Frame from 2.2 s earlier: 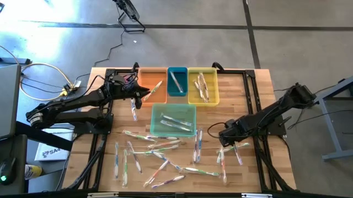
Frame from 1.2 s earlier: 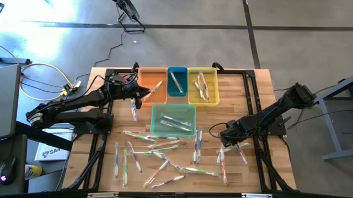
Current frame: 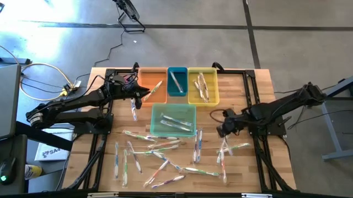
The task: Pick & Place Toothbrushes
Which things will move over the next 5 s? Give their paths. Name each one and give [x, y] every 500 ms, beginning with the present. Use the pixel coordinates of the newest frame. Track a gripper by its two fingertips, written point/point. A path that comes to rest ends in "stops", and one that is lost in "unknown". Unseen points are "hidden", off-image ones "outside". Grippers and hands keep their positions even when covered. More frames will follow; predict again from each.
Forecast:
wrapped purple toothbrush: [226, 140] [217, 118] [208, 97] [201, 85] [199, 80] [197, 79] [196, 85] [194, 87] stops
robot's right gripper: [221, 131]/[222, 131] [206, 109]/[207, 109] [203, 86]/[204, 85] [199, 77]/[200, 76] [198, 74]/[199, 74] [195, 74]/[196, 74] [194, 78]/[195, 78] [193, 79]/[196, 78] [193, 76]/[195, 75] [189, 76]/[190, 75] [187, 77]/[187, 76]

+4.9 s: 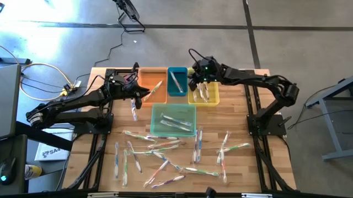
robot's right gripper: [187, 77]/[187, 76] [183, 85]/[184, 85] [198, 90]/[198, 89] [203, 96]/[203, 96] [203, 97]/[203, 96] [202, 100]/[202, 99] [205, 106]/[205, 106] [208, 130]/[208, 130] [216, 151]/[216, 151] [229, 163]/[229, 163] [229, 166]/[229, 166]

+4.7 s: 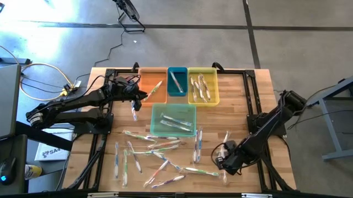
wrapped red toothbrush: [223, 165] [223, 165] [223, 165] [223, 165] [222, 166] [221, 165] [218, 161] [216, 158] [210, 142] [201, 121] [194, 109]
robot's right gripper: [230, 165]/[230, 165] [227, 166]/[229, 166] [224, 165]/[228, 164] [222, 164]/[226, 163] [221, 167]/[225, 166] [222, 168]/[224, 167] [224, 170]/[224, 169] [220, 165]/[220, 165] [207, 142]/[208, 141] [201, 125]/[201, 124] [195, 111]/[195, 111]

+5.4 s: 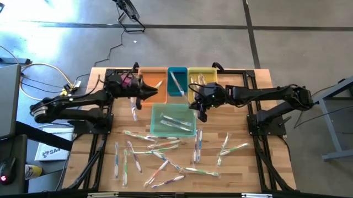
wrapped red toothbrush: [189, 104] [189, 103] [188, 103] [188, 102] [188, 102] [188, 102] [188, 101] [187, 98] [183, 81] [177, 78] [176, 78]
robot's left gripper: [158, 90]/[158, 92] [175, 93]/[175, 96] [187, 96]/[186, 102] [189, 97]/[188, 103] [189, 98]/[188, 102] [189, 100]/[188, 101] [189, 99]/[188, 100] [188, 98]/[188, 99] [182, 78]/[182, 79] [175, 72]/[175, 72] [177, 75]/[177, 75]
robot's right gripper: [189, 107]/[189, 107] [188, 105]/[188, 104] [188, 103]/[188, 103] [188, 104]/[188, 103] [188, 104]/[188, 103] [188, 104]/[188, 103] [188, 104]/[188, 103] [191, 104]/[192, 98] [200, 102]/[201, 96] [196, 106]/[197, 100] [195, 107]/[196, 102]

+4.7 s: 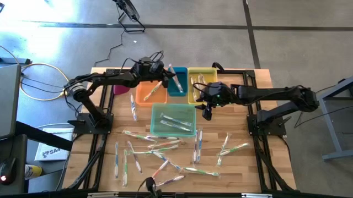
robot's left gripper: [175, 73]/[175, 74] [177, 77]/[177, 77] [174, 73]/[177, 75] [172, 70]/[175, 72] [171, 73]/[174, 76] [172, 72]/[175, 76] [169, 74]/[172, 77] [173, 75]/[175, 79] [173, 77]/[176, 80] [173, 77]/[176, 81] [172, 80]/[174, 84]

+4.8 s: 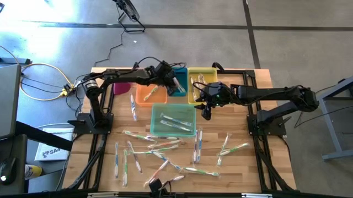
robot's left gripper: [173, 80]/[175, 84] [164, 80]/[166, 85] [153, 90]/[155, 95] [148, 97]/[148, 103] stops
robot's right gripper: [195, 107]/[196, 102] [194, 104]/[196, 99] [194, 103]/[196, 98] [193, 103]/[195, 98] [193, 100]/[194, 95] [192, 99]/[193, 93] [191, 103]/[192, 97] [200, 100]/[201, 93] [208, 101]/[208, 94] [206, 100]/[208, 94] [204, 101]/[206, 95]

